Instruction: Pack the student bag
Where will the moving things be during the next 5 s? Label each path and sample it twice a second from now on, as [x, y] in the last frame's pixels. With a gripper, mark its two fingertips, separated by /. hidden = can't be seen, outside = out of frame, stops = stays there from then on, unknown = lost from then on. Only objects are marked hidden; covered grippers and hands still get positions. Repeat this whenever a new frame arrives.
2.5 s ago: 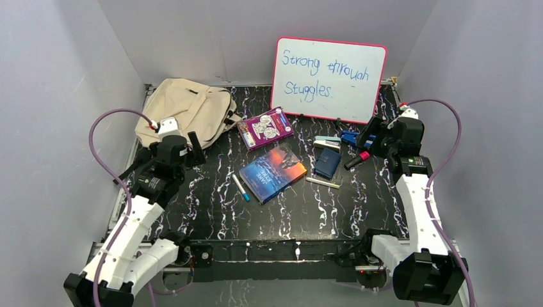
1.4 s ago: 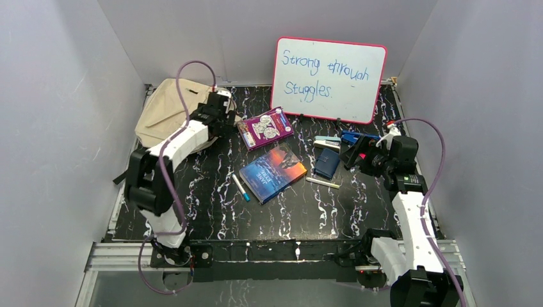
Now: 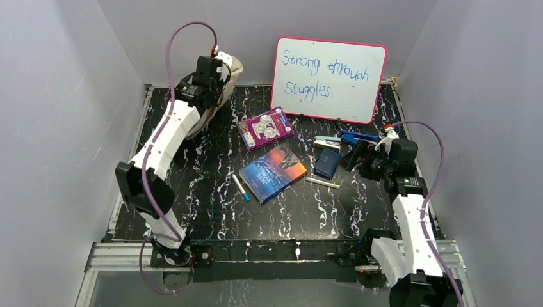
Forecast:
beige backpack: [208, 96] [234, 121] [255, 142] [255, 142] [255, 142] [252, 140] [245, 128] [247, 137] [252, 166] stops
robot's left gripper: [205, 95]/[208, 96] [248, 123]/[250, 124] [254, 140]/[268, 142] [192, 122]/[208, 115] [198, 124]/[217, 121] [217, 126]/[221, 125] [207, 107]/[209, 107] [199, 144]/[200, 143] [198, 165]/[204, 160] [238, 167]/[244, 166] [248, 184]/[253, 183]
robot's right gripper: [338, 161]/[356, 167] [338, 158]/[356, 165] [338, 158]/[355, 166] [309, 154]/[323, 164] [292, 156]/[308, 167] [290, 154]/[296, 158] [287, 134]/[287, 134] [296, 119]/[296, 119] [293, 128]/[305, 128] [294, 140]/[304, 138] [282, 181]/[290, 178]

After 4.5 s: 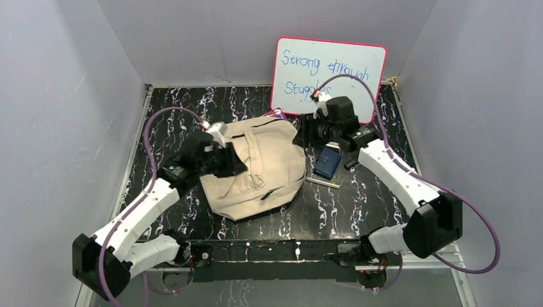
robot's left gripper: [239, 168]/[246, 167] [248, 184]/[253, 183] [245, 194]/[250, 194] [247, 194]/[251, 193] [247, 194]/[251, 193] [245, 195]/[249, 194] [244, 195]/[249, 194] [244, 195]/[249, 194] [244, 196]/[248, 194] [249, 192]/[252, 190] [248, 193]/[252, 191]
robot's right gripper: [293, 141]/[304, 139] [282, 181]/[290, 179] [295, 202]/[300, 201] [293, 194]/[301, 193] [258, 201]/[275, 194] [257, 205]/[270, 187] [257, 203]/[265, 188] [264, 193]/[264, 192] [273, 181]/[273, 181] [295, 170]/[295, 170] [311, 160]/[311, 160]

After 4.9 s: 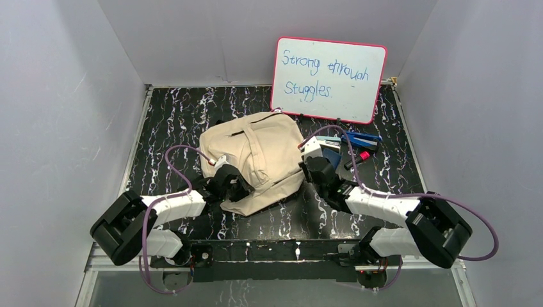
beige backpack: [252, 162] [250, 161] [247, 164] [244, 170] [245, 171] [246, 172] [247, 174] [247, 177] [248, 179] stops
robot's left gripper: [248, 193]/[252, 191] [248, 192]/[252, 190] [241, 180]/[250, 180] [261, 179]/[270, 183] [267, 171]/[276, 178] [274, 173]/[283, 181] [281, 179]/[283, 180] [279, 184]/[280, 185] [269, 192]/[270, 193] [251, 185]/[262, 191] [281, 175]/[293, 181]
robot's right gripper: [309, 162]/[309, 162] [310, 140]/[310, 140] [292, 151]/[292, 151] [288, 165]/[288, 165] [288, 168]/[288, 168] [288, 170]/[288, 170] [289, 171]/[289, 171] [302, 159]/[302, 159] [305, 145]/[305, 145] [294, 139]/[294, 139] [296, 151]/[296, 151]

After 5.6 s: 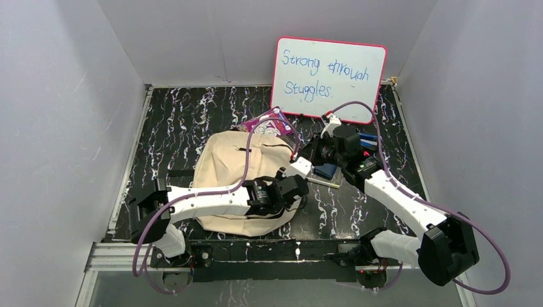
beige backpack: [244, 183] [237, 181] [208, 160] [216, 150] [222, 152] [220, 156] [219, 157] [219, 157] [218, 161] [217, 165] [218, 169]
robot's left gripper: [282, 187]/[290, 192] [256, 177]/[257, 177] [218, 152]/[220, 153] [232, 136]/[233, 137] [225, 158]/[243, 169] [245, 171]/[263, 187] [241, 170]/[255, 182] [246, 177]/[253, 182] [248, 184]/[249, 185] [247, 190]/[249, 191] [250, 191]/[252, 192]
robot's right gripper: [296, 154]/[296, 154] [274, 152]/[274, 152] [254, 126]/[254, 126] [269, 120]/[269, 120] [266, 157]/[266, 157] [260, 165]/[260, 165] [260, 165]/[260, 165] [260, 166]/[260, 166] [259, 156]/[259, 156] [262, 144]/[262, 144] [256, 141]/[256, 141]

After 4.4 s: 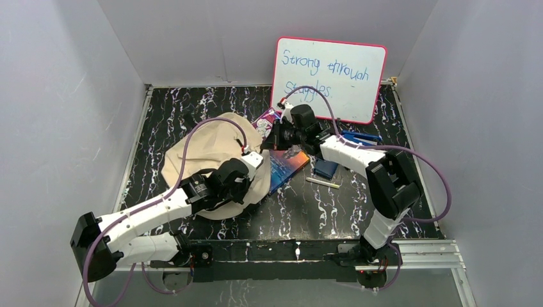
beige backpack: [217, 165] [218, 169] [218, 172] [219, 171] [218, 174] [229, 173] [232, 174] stops
blue and orange book: [276, 165] [276, 165] [276, 165] [276, 165] [276, 165] [281, 160] [283, 158] stops
robot's left gripper: [246, 190]/[248, 191] [250, 191]/[252, 192] [251, 193]/[253, 195] [252, 192]/[253, 193] [251, 190]/[252, 191] [270, 174]/[272, 175] [270, 163]/[285, 171] [264, 183]/[277, 191] [268, 187]/[270, 187] [249, 153]/[251, 154] [235, 137]/[237, 138]
robot's right gripper: [262, 146]/[262, 146] [257, 141]/[257, 141] [260, 137]/[260, 137] [259, 132]/[259, 132] [272, 117]/[280, 118] [293, 132]/[305, 132] [303, 159]/[315, 161] [303, 163]/[315, 166] [303, 165]/[315, 168] [293, 161]/[305, 164] [269, 162]/[285, 164]

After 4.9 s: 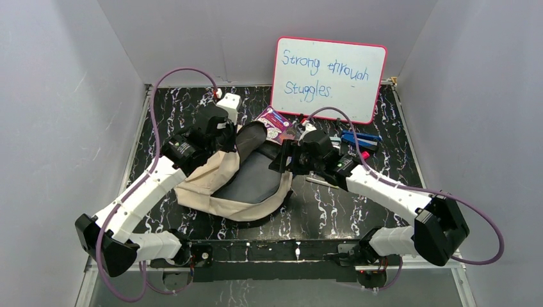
beige backpack: [235, 175] [236, 177] [237, 178] [237, 178] [237, 178] [237, 178] [237, 177] [236, 175] [231, 170] [204, 150] [206, 170]
robot's left gripper: [234, 137]/[236, 137] [241, 146]/[243, 147] [248, 156]/[249, 157] [250, 158]/[251, 159] [249, 158]/[255, 162] [254, 161]/[265, 168] [253, 159]/[254, 159] [238, 142]/[240, 143] [229, 138]/[231, 138] [191, 117]/[193, 117] [192, 133]/[194, 134]
robot's right gripper: [270, 166]/[286, 167] [258, 136]/[272, 144] [256, 144]/[268, 155] [261, 136]/[273, 148] [258, 146]/[258, 146] [257, 146]/[257, 146] [259, 145]/[262, 147] [279, 152]/[291, 158] [277, 170]/[280, 172] [241, 140]/[241, 140] [244, 142]/[249, 142]

